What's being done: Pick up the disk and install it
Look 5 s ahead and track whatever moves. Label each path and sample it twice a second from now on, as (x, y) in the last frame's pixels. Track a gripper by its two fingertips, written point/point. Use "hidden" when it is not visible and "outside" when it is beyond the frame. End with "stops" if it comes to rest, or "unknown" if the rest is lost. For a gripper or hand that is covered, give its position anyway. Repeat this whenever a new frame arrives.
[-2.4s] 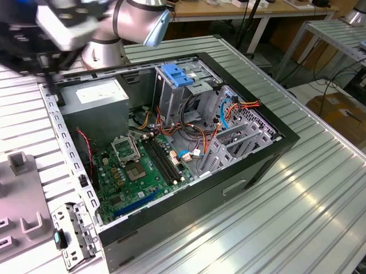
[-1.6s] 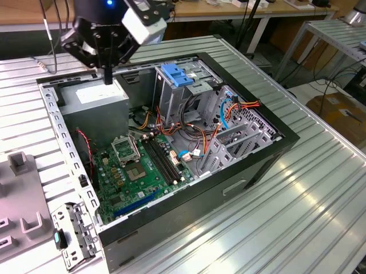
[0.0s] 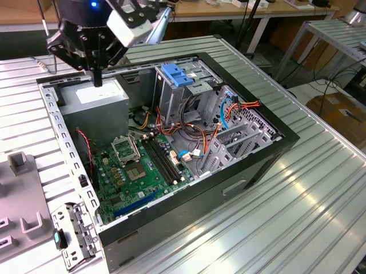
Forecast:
gripper: (102, 84)/(102, 84) (79, 90)/(79, 90) (68, 92)/(67, 92) (56, 94)/(56, 94) (37, 99)/(37, 99) (19, 103)/(18, 103) (16, 104)/(16, 104) outside outside outside outside

